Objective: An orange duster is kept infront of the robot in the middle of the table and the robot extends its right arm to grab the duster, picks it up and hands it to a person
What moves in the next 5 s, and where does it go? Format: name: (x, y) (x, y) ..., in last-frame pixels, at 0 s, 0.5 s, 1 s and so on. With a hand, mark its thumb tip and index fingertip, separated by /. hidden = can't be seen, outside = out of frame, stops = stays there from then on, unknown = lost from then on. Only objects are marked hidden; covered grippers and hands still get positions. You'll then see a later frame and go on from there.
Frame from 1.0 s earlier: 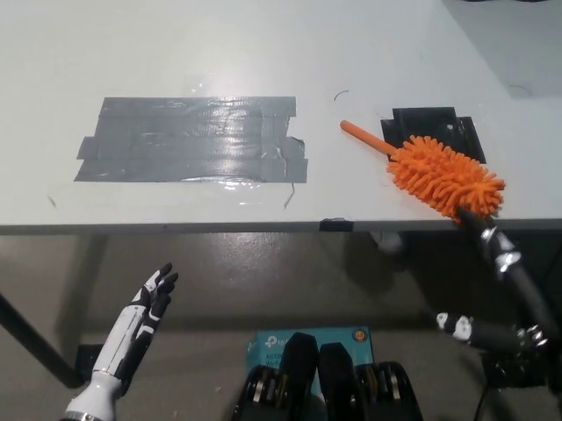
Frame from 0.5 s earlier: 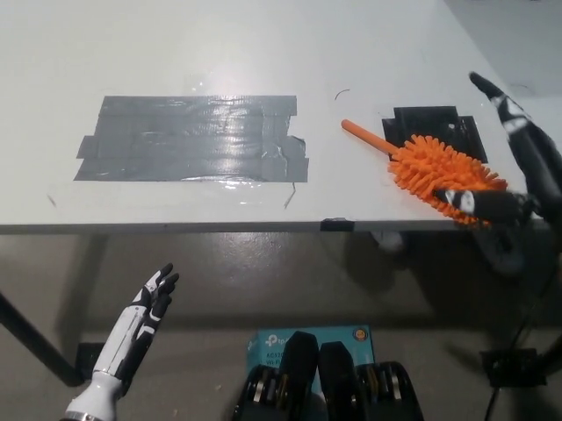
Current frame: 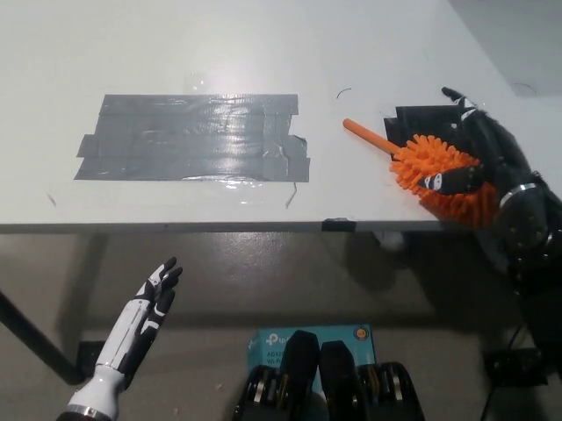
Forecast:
orange duster: (434, 171) (434, 171) (433, 170) (430, 169) (438, 153) (445, 152) (436, 158) (422, 155) (372, 155) (348, 144) (350, 121)
left robot hand: (171, 291)/(174, 259) (173, 289)/(177, 256) (174, 285)/(178, 252) (175, 283)/(179, 249) (177, 278)/(181, 245) (177, 275)/(182, 242) (175, 276)/(181, 245) (175, 277)/(181, 246) (175, 276)/(182, 244) (176, 272)/(183, 241) (177, 270)/(184, 239)
right robot hand: (420, 182)/(443, 89) (407, 210)/(441, 134) (408, 204)/(441, 127) (407, 193)/(444, 125) (431, 174)/(451, 121) (441, 166)/(462, 122) (430, 159)/(460, 135) (421, 152)/(449, 143) (379, 151)/(398, 146) (356, 135)/(373, 136) (360, 113)/(373, 117)

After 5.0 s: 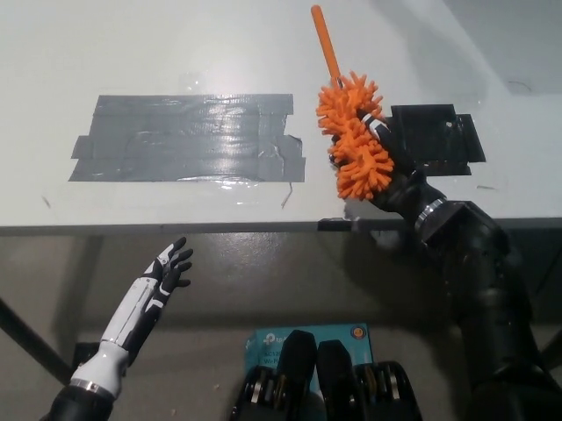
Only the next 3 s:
orange duster: (350, 121) (349, 125) (349, 130) (321, 51) hidden hidden hidden
right robot hand: (360, 113)/(373, 117) (356, 118)/(370, 121) (358, 123)/(370, 125) (370, 122)/(351, 103) (407, 124)/(361, 77) (487, 191)/(458, 110) (462, 301)/(490, 216)

